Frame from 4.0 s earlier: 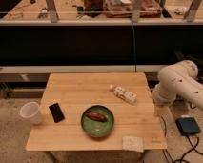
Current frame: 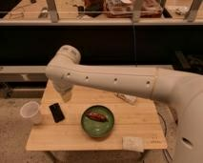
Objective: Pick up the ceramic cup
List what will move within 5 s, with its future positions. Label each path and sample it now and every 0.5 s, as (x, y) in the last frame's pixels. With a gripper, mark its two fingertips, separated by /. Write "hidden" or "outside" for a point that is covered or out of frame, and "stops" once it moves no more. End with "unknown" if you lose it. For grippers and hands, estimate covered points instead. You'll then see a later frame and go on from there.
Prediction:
robot's right gripper: (66, 100)/(56, 82) (52, 98)/(40, 82) (46, 96)/(34, 81) (47, 98)/(34, 85) (48, 100)/(31, 89) (45, 103)/(26, 96) (46, 109)/(27, 102) (47, 113)/(28, 108) (48, 114)/(29, 110) (47, 116)/(30, 113) (41, 112)/(34, 111)

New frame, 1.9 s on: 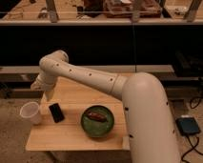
translucent white cup: (32, 113) (32, 113) (32, 113) (32, 113) (32, 113) (32, 113) (33, 114) (31, 111) (32, 109) stops
robot's right gripper: (48, 99)/(32, 88) (46, 103)/(26, 95) (46, 107)/(27, 100) (47, 112)/(27, 107) (47, 114)/(28, 110) (47, 116)/(29, 112) (42, 113)/(34, 112) (39, 109)/(34, 108) (37, 106)/(36, 105) (39, 106)/(38, 105) (40, 105)/(38, 105)

